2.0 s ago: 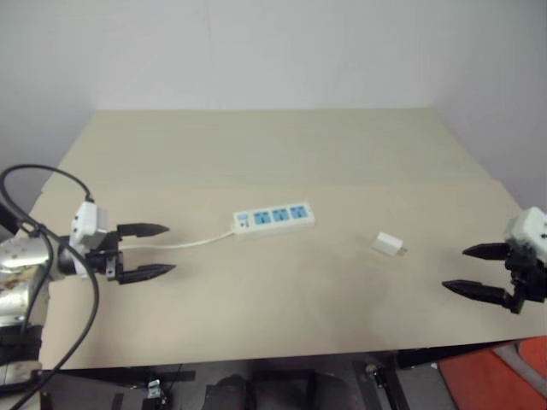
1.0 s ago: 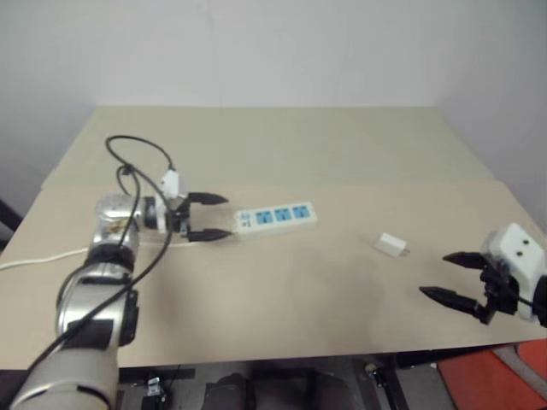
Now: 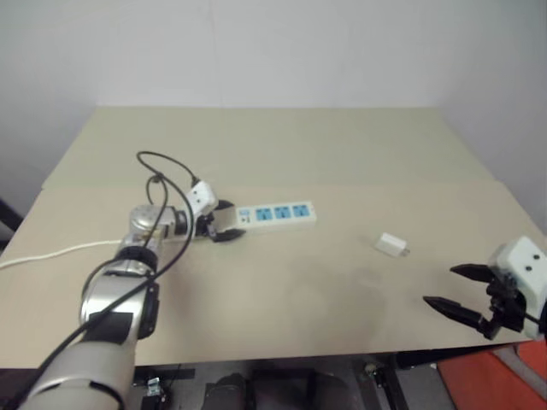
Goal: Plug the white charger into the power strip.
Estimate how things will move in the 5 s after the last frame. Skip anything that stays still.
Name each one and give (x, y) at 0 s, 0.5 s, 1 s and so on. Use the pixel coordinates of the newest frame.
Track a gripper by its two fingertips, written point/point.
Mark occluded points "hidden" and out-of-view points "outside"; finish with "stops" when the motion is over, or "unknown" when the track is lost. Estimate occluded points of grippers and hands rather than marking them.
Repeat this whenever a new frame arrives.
white power strip with blue sockets: (276, 216) (275, 215) (274, 214) (262, 237) (257, 242) stops
left gripper: (235, 205)/(246, 231) (237, 211)/(249, 235) (237, 217)/(249, 239) (221, 234)/(229, 261) (215, 238)/(223, 265) (220, 234)/(227, 264) (227, 223)/(232, 255) (233, 227)/(239, 258) (233, 230)/(239, 261) stops
right gripper: (450, 269)/(422, 297) (449, 271)/(420, 298) (448, 272)/(418, 299) (428, 269)/(402, 296) (426, 272)/(400, 297) (428, 272)/(402, 298) (426, 273)/(400, 300) (436, 273)/(409, 300) (434, 272)/(409, 298) (434, 271)/(408, 298) (432, 266)/(407, 294)

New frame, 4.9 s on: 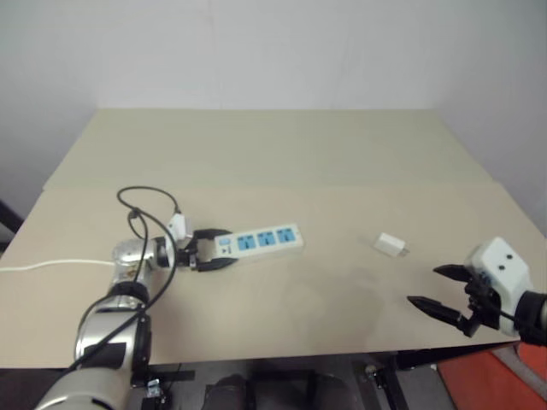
white power strip with blue sockets: (260, 243) (262, 243) (285, 246) (289, 246) (290, 247) (289, 248) (290, 254) (294, 273) stops
white charger: (391, 245) (391, 245) (391, 245) (391, 245) (391, 245) (392, 244) (385, 232) (321, 223) (293, 236) (279, 253) (273, 257)
left gripper: (233, 233)/(239, 260) (236, 233)/(241, 261) (260, 231)/(262, 261) (263, 231)/(265, 261) (263, 232)/(266, 262) (263, 233)/(265, 263) (264, 239)/(265, 269) (268, 253)/(267, 285) (267, 257)/(269, 290) (265, 259)/(270, 291) (263, 259)/(269, 292)
right gripper: (432, 270)/(407, 297) (431, 250)/(406, 279) (386, 215)/(372, 242) (390, 215)/(376, 239) (387, 229)/(374, 251) (385, 232)/(376, 249) (379, 220)/(371, 236) (318, 208)/(310, 222) (291, 221)/(284, 235) (276, 240)/(270, 253) (271, 243)/(265, 257)

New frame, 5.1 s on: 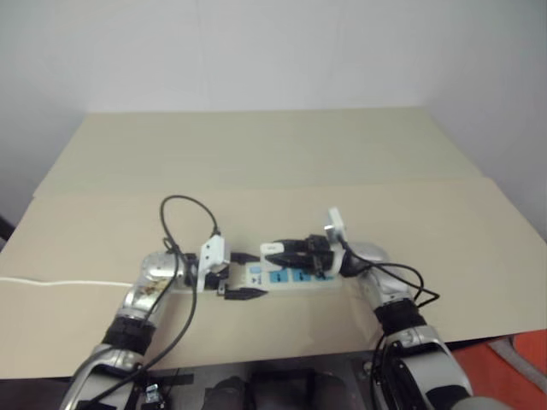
white power strip with blue sockets: (293, 275) (292, 275) (291, 276) (290, 277) (290, 277) (291, 278) (292, 277) (294, 270) (293, 257) stops
white charger: (273, 257) (279, 257) (279, 258) (276, 261) (275, 262) (276, 262) (278, 262) (279, 257) (279, 246) stops
left gripper: (262, 260)/(268, 292) (263, 261)/(268, 292) (263, 261)/(268, 293) (262, 262)/(266, 294) (262, 262)/(266, 294) (262, 263)/(267, 294) (263, 262)/(268, 293) (264, 256)/(270, 288) (263, 247)/(271, 278) (249, 246)/(256, 283) (199, 233)/(201, 273)
right gripper: (271, 243)/(264, 257) (277, 244)/(271, 258) (277, 246)/(271, 260) (274, 249)/(269, 264) (275, 249)/(272, 267) (280, 246)/(280, 269) (300, 232)/(299, 262) (335, 219)/(335, 255) (376, 229)/(377, 268) (377, 234)/(377, 273) (402, 236)/(401, 274)

